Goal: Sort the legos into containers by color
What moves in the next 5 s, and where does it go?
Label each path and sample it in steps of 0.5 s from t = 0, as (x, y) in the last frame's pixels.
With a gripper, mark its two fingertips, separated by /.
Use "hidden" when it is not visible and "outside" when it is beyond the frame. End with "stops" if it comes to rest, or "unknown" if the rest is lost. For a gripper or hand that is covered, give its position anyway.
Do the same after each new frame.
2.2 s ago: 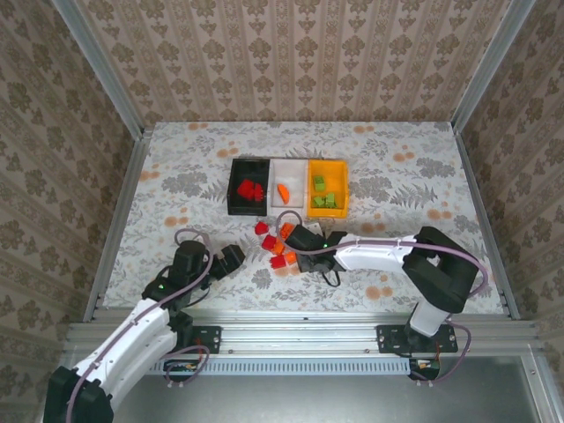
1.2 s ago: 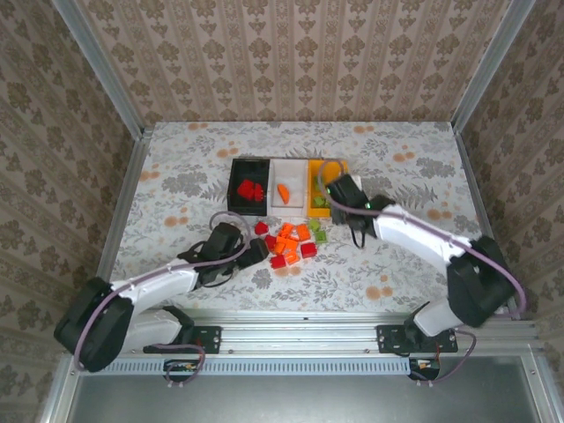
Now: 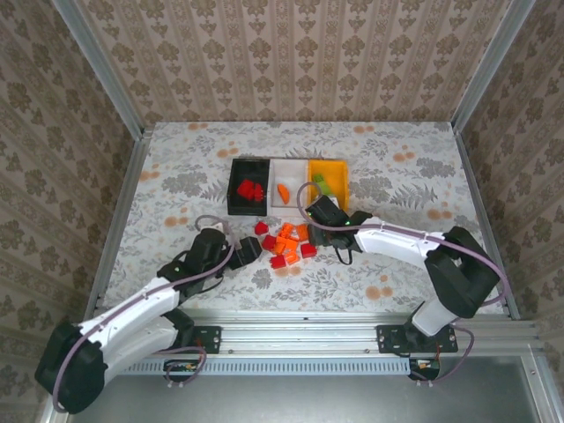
green lego brick: (314, 225) (314, 225) (314, 225) (314, 225) (314, 225) hidden hidden hidden hidden hidden (337, 187)
robot's left gripper: (233, 255)/(257, 245) (227, 268)/(250, 257) (237, 267)/(261, 257) (239, 250)/(260, 240) (236, 257)/(257, 246) (235, 261)/(255, 250) (232, 263)/(252, 251) (233, 264)/(255, 253) (239, 260)/(263, 250) (235, 262)/(259, 251) (233, 265)/(256, 255)
robot's right gripper: (315, 233)/(332, 230) (319, 235)/(330, 234) (323, 210)/(332, 210) (324, 181)/(334, 180) (316, 188)/(334, 186) (307, 224)/(322, 221) (314, 225)/(322, 223) (322, 222)/(328, 221) (326, 182)/(338, 181) (301, 207)/(317, 203) (301, 233)/(317, 229)

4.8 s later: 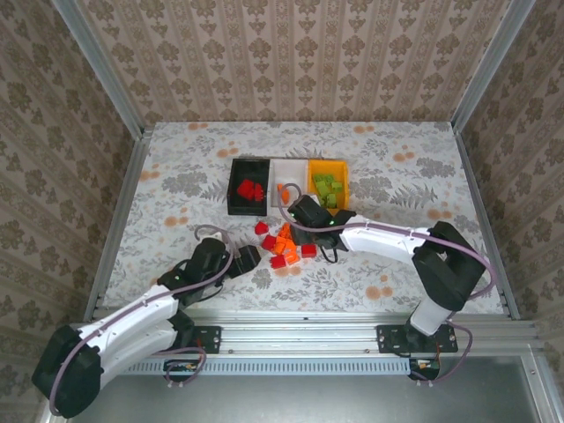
robot's left gripper: (232, 264)/(256, 253) (236, 265)/(259, 255) (237, 265)/(260, 256) (237, 264)/(260, 255) (215, 268)/(237, 255) (219, 253)/(246, 246) (245, 223)/(266, 224) (256, 224)/(271, 226) (260, 226)/(270, 227) (255, 208)/(265, 209) (240, 173)/(249, 172)
robot's right gripper: (298, 231)/(314, 227) (297, 231)/(313, 228) (295, 231)/(309, 228) (304, 227)/(313, 225) (280, 192)/(289, 189) (288, 194)/(304, 190) (320, 210)/(337, 208) (328, 213)/(343, 211) (331, 213)/(344, 212) stops

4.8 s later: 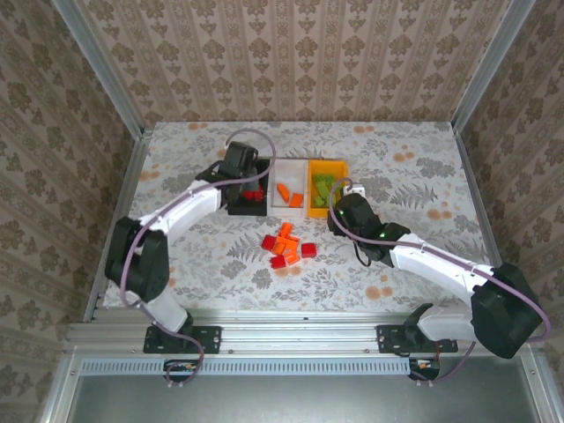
red lego brick: (308, 250) (308, 250) (308, 250) hidden hidden hidden hidden (255, 199) stops
robot's left gripper: (240, 177)/(250, 176) (244, 172)/(260, 172) (227, 182)/(256, 179) (211, 243)/(237, 236) (211, 250)/(237, 241) (205, 259)/(228, 245) (207, 258)/(228, 243) (223, 258)/(247, 246) (233, 255)/(258, 246) (228, 251)/(253, 242) (227, 253)/(252, 243)
robot's right gripper: (334, 213)/(347, 213) (333, 214)/(347, 213) (302, 241)/(323, 236) (297, 249)/(318, 243) (309, 246)/(321, 244) (256, 192)/(267, 187) (245, 195)/(261, 184) (281, 218)/(297, 213) (279, 232)/(298, 229) (271, 233)/(290, 231) (274, 230)/(283, 228)

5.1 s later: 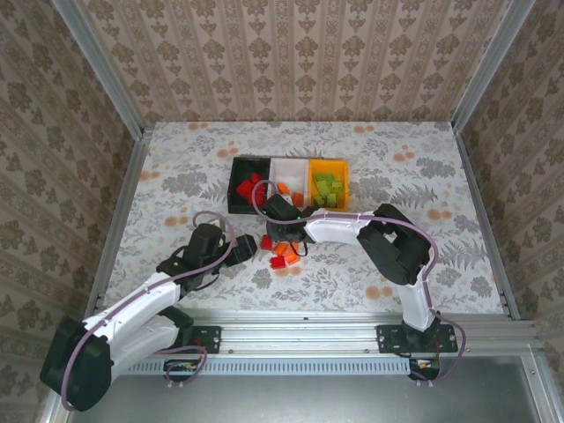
orange lego brick: (293, 243) (293, 243) (293, 243) (293, 243) hidden hidden hidden hidden (285, 200) stops
robot's left gripper: (226, 253)/(252, 243) (240, 250)/(264, 241) (254, 244)/(275, 236) (240, 247)/(262, 239) (231, 259)/(253, 250) (229, 261)/(250, 251) (229, 263)/(251, 253) (229, 263)/(251, 253) (228, 263)/(251, 254) (230, 263)/(254, 253) (231, 260)/(254, 250)
robot's right gripper: (274, 230)/(283, 228) (284, 187)/(294, 186) (284, 180)/(296, 178) (287, 205)/(305, 201) (288, 240)/(306, 238) (290, 238)/(304, 237) (297, 239)/(306, 238) (293, 203)/(302, 202) (280, 183)/(294, 181) (280, 219)/(295, 213) (275, 251)/(289, 242)

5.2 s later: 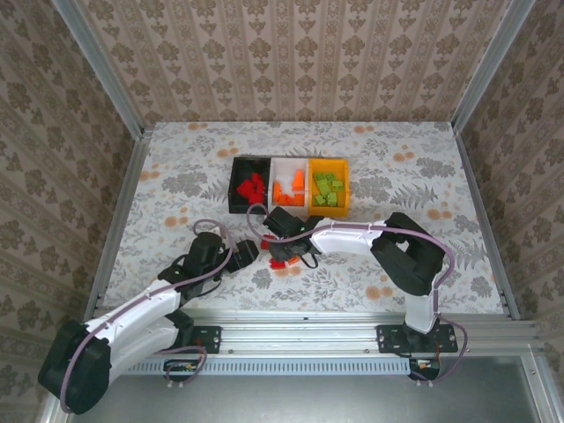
robot's left gripper: (231, 259)/(254, 248) (231, 261)/(254, 251) (231, 243)/(254, 232) (236, 249)/(258, 239) (236, 259)/(258, 249) (232, 257)/(255, 248) (231, 257)/(254, 248) (231, 259)/(254, 250) (231, 260)/(253, 250) (230, 260)/(253, 250) (239, 255)/(264, 247)
robot's right gripper: (277, 251)/(287, 245) (282, 221)/(290, 217) (282, 188)/(295, 183) (282, 226)/(298, 218) (292, 268)/(308, 259) (291, 268)/(307, 260) (291, 266)/(306, 258) (290, 263)/(304, 256) (289, 261)/(301, 254) (287, 251)/(296, 247) (279, 179)/(289, 176)

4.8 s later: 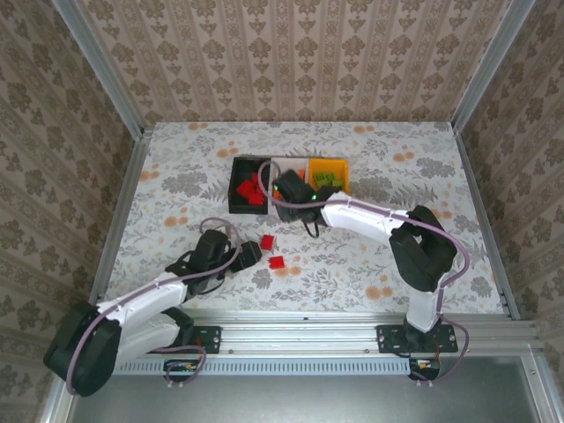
red lego brick: (267, 242) (267, 242) hidden hidden hidden hidden hidden (259, 180) stops
robot's left gripper: (233, 260)/(257, 250) (240, 251)/(267, 246) (250, 242)/(275, 242) (257, 243)/(273, 246) (263, 237)/(271, 238) (241, 179)/(250, 179) (244, 177)/(265, 178) (253, 244)/(284, 247) (261, 264)/(288, 262) (265, 260)/(278, 259) (264, 249)/(276, 248)
robot's right gripper: (284, 209)/(294, 205) (283, 188)/(292, 185) (285, 189)/(303, 183) (330, 220)/(349, 216) (340, 224)/(359, 222) (347, 221)/(366, 221) (347, 221)/(367, 221) (348, 220)/(368, 221) stops

